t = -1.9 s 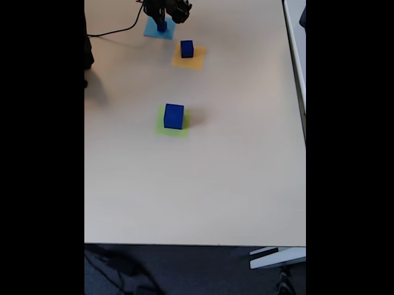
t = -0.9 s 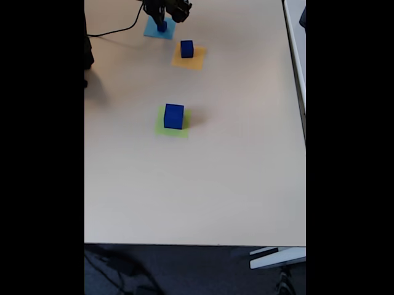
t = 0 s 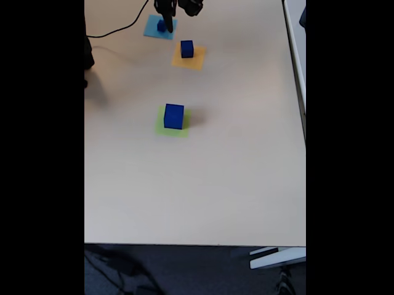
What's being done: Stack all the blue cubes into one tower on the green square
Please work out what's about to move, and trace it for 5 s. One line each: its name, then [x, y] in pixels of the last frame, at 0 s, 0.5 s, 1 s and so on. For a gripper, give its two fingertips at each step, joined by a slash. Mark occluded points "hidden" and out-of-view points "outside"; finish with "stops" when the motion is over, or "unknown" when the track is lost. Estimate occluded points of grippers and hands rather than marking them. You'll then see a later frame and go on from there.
medium blue cube: [187, 49] [187, 49] [187, 49] [187, 49] [187, 49] [187, 48] [189, 48] [194, 48] [192, 62] [184, 80] [178, 93]
gripper: [176, 19]/[173, 33] [186, 30]/[184, 47] [196, 30]/[195, 46] [193, 37]/[192, 53] [190, 40]/[190, 55] [188, 43]/[188, 56] [189, 44]/[189, 51] [193, 44]/[194, 51] [194, 58]/[195, 66] [184, 77]/[184, 85] [179, 89]/[178, 98]

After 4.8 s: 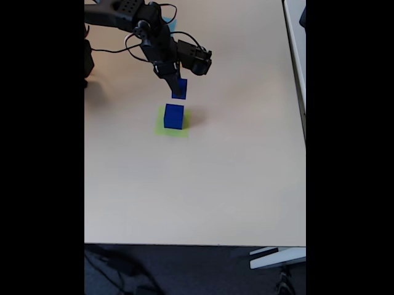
medium blue cube: [179, 88] [177, 99] [177, 104] stops
gripper: [181, 84]/[180, 93] [179, 94]/[178, 102] [179, 98]/[178, 107] [177, 101]/[175, 109] [177, 101]/[175, 109] [177, 101]/[176, 111] [177, 102]/[175, 115] [180, 99]/[178, 115] [184, 94]/[184, 109] [184, 94]/[184, 113] [184, 93]/[185, 113]

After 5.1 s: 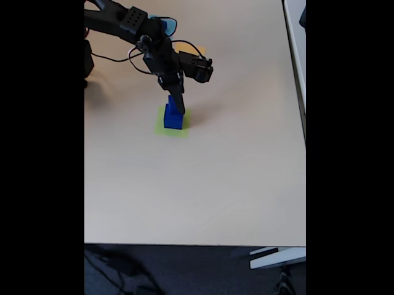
gripper: [184, 93]/[185, 113] [183, 96]/[183, 116] [181, 99]/[181, 119] [181, 100]/[181, 120] [180, 101]/[180, 121] [189, 95]/[191, 114] [192, 101]/[193, 120] [193, 106]/[194, 125] [192, 108]/[193, 127] stops

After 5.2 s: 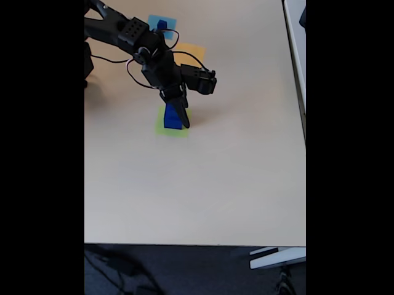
gripper: [189, 108]/[190, 127] [188, 109]/[188, 128] [187, 109]/[188, 128] [207, 88]/[212, 103] [209, 19]/[212, 39] [201, 19]/[202, 38] [193, 24]/[198, 40] [184, 20]/[188, 36] [177, 10]/[176, 27] [176, 1]/[173, 18] [171, 13]/[170, 28]

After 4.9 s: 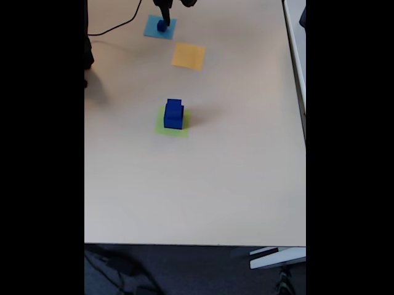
tiny blue cube: [162, 22] hidden hidden hidden hidden hidden hidden [162, 22] [162, 22] [162, 23] [177, 29]
gripper: [173, 9]/[171, 25] [169, 16]/[168, 31] [167, 15]/[166, 31] [167, 19]/[167, 34] [165, 22]/[165, 36] [165, 21]/[165, 33] [165, 21]/[165, 30] [165, 21]/[165, 27] [164, 22]/[164, 23] [165, 23]/[165, 24] [177, 25]/[176, 27]

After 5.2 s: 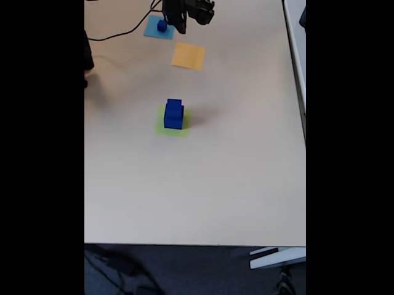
tiny blue cube: [183, 31] [190, 51] [187, 50] hidden hidden [187, 53] stops
gripper: [186, 31]/[186, 32] [193, 50]/[193, 51] [189, 50]/[189, 51] [189, 51]/[189, 55] [194, 44]/[195, 52] [201, 14]/[200, 24] outside/[179, 14] [183, 11]/[177, 31] [178, 17]/[171, 36] [173, 18]/[167, 37] [168, 21]/[162, 39]

